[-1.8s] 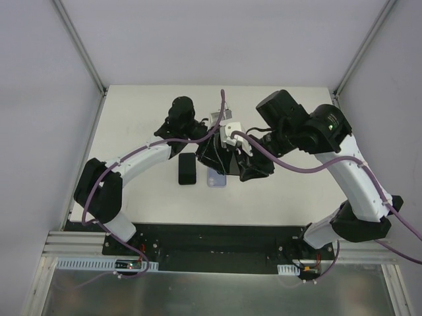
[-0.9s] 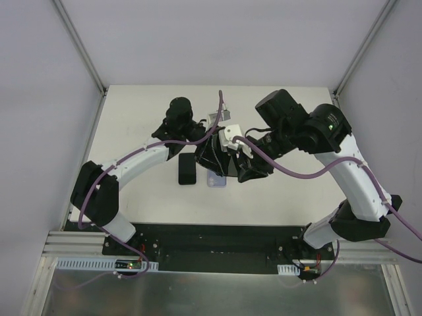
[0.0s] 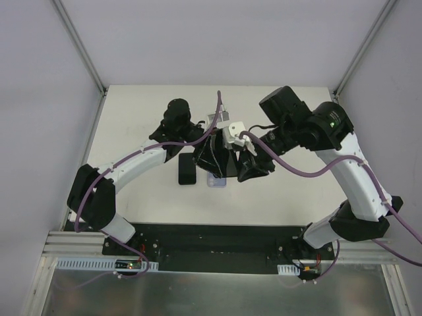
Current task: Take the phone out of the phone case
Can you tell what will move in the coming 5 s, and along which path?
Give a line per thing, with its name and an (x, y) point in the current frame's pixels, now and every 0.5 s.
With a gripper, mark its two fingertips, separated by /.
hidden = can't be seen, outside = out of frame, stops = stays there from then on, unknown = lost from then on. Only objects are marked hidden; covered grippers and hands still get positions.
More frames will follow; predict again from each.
black smartphone: (231, 163) (232, 165) (233, 167) (229, 159) (224, 157) (220, 156) (217, 155) stops
black phone case: (231, 163) (232, 165) (233, 167) (229, 159) (224, 157) (220, 156) (217, 155) stops
left gripper: (222, 177)/(218, 172) (224, 180)/(220, 175) (226, 183)/(223, 178) (223, 173)/(219, 169) (219, 168)/(216, 165) (216, 167)/(213, 164) (214, 166)/(211, 163) stops
right gripper: (239, 182)/(239, 175) (244, 183)/(244, 176) (249, 184)/(249, 178) (246, 175)/(248, 170) (245, 160)/(247, 156) (245, 154)/(247, 150) (241, 154)/(243, 151) (237, 153)/(239, 151) (232, 158)/(234, 156) (229, 163)/(231, 160) (228, 163)/(230, 160)

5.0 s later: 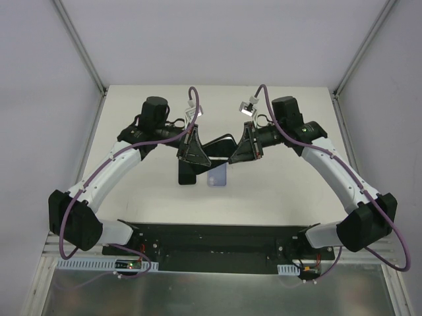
black smartphone: (214, 154) (215, 157) (220, 165) (225, 174) (226, 178) (222, 167) (219, 159) (218, 159) (218, 160) (219, 161) (221, 164)
black phone case: (214, 154) (215, 157) (220, 165) (225, 174) (226, 178) (222, 167) (219, 159) (218, 159) (218, 160) (219, 161) (221, 164)
left gripper: (211, 165)/(209, 163) (210, 168)/(207, 165) (213, 175)/(210, 172) (215, 184)/(213, 179) (215, 188)/(213, 183) (218, 181)/(215, 176) (220, 175)/(216, 171) (220, 174)/(217, 170) (220, 176)/(216, 172) (221, 178)/(217, 174) (223, 181)/(220, 176)
right gripper: (228, 163)/(230, 159) (230, 172)/(232, 167) (233, 184)/(234, 177) (234, 196)/(235, 188) (233, 200)/(234, 192) (232, 182)/(233, 176) (231, 167)/(232, 163) (229, 163)/(231, 159) (230, 166)/(232, 161) (233, 170)/(234, 165) (236, 173)/(237, 168)

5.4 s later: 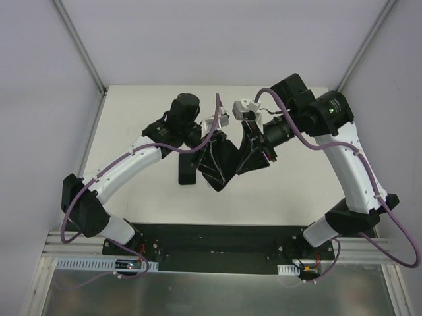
black smartphone: (222, 165) (222, 165) (221, 164) (219, 157) (216, 148) (214, 146) (214, 144) (213, 145) (212, 149) (210, 156) (210, 164)
black phone case: (222, 165) (222, 165) (221, 164) (219, 157) (216, 148) (214, 146) (214, 144) (213, 145) (212, 149) (210, 156) (210, 164)
left gripper: (224, 183)/(220, 178) (223, 184)/(219, 179) (222, 182)/(219, 177) (221, 173)/(218, 169) (218, 165)/(215, 161) (217, 162)/(214, 159) (218, 159)/(215, 157) (216, 160)/(213, 157) (214, 164)/(211, 161) (210, 171)/(207, 167) (208, 179)/(206, 174)
right gripper: (237, 174)/(237, 169) (237, 174)/(237, 169) (236, 171)/(237, 167) (235, 162)/(236, 158) (238, 148)/(241, 144) (239, 136)/(243, 131) (231, 128)/(234, 126) (228, 127)/(230, 125) (229, 132)/(231, 130) (227, 138)/(229, 137) (225, 146)/(227, 144)

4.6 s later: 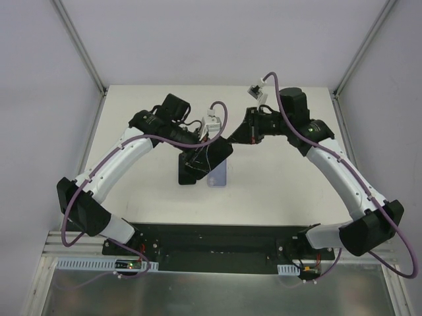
black smartphone: (209, 158) (210, 166) (223, 172) (221, 168) (219, 164) (220, 164) (217, 163) (216, 159) (216, 161) (216, 165) (214, 167)
black phone case: (209, 158) (210, 166) (223, 172) (221, 168) (219, 164) (220, 164) (217, 163) (216, 159) (216, 161) (216, 165) (214, 167)
left gripper: (209, 172)/(206, 169) (208, 181)/(206, 176) (219, 186)/(217, 182) (218, 182)/(216, 177) (216, 176)/(214, 172) (217, 176)/(215, 172) (214, 176)/(212, 172) (213, 170)/(212, 167) (213, 172)/(212, 169) (212, 178)/(210, 174) (212, 180)/(210, 176)
right gripper: (227, 140)/(229, 139) (224, 148)/(226, 146) (234, 139)/(237, 137) (235, 143)/(238, 139) (235, 150)/(237, 144) (233, 153)/(235, 146) (230, 151)/(232, 148) (230, 146)/(232, 144) (231, 149)/(233, 146) stops

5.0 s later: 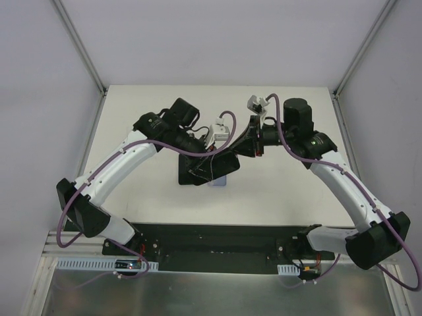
left gripper: (212, 180)/(210, 176) (210, 182)/(208, 178) (210, 179)/(208, 175) (212, 173)/(210, 169) (218, 164)/(212, 163) (223, 162)/(212, 162) (227, 168)/(216, 163) (232, 171)/(224, 165) (232, 171)/(226, 166) stops
right gripper: (230, 151)/(231, 148) (229, 154)/(229, 145) (228, 151)/(229, 146) (229, 147)/(231, 145) (232, 149)/(234, 147) (235, 153)/(236, 151) (235, 154)/(236, 152) (234, 157)/(235, 155) stops

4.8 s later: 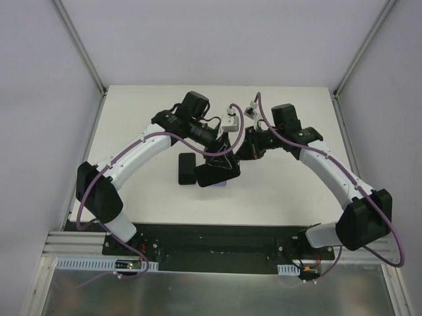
black smartphone: (217, 171) (222, 174) (226, 177) (234, 179) (244, 181) (250, 177) (254, 173) (255, 172) (256, 172) (259, 173) (255, 176)
black phone case: (217, 171) (222, 174) (226, 177) (234, 179) (244, 181) (250, 177) (254, 173) (255, 172) (256, 171) (261, 172) (261, 172)
left gripper: (231, 169)/(227, 166) (233, 168)/(229, 166) (235, 168)/(232, 167) (238, 171)/(235, 170) (240, 176)/(238, 174) (244, 172)/(242, 169) (248, 168)/(246, 166) (249, 169)/(247, 167) (250, 170)/(248, 168) (251, 174)/(249, 171) (248, 171)/(246, 169)
right gripper: (234, 158)/(235, 156) (236, 160)/(237, 158) (238, 162)/(239, 160) (242, 163)/(244, 162) (247, 164)/(249, 162) (252, 159)/(253, 158) (255, 156)/(256, 155) (257, 155)/(258, 154) (261, 155)/(263, 153) (267, 153)/(268, 152) (268, 153)/(269, 151)

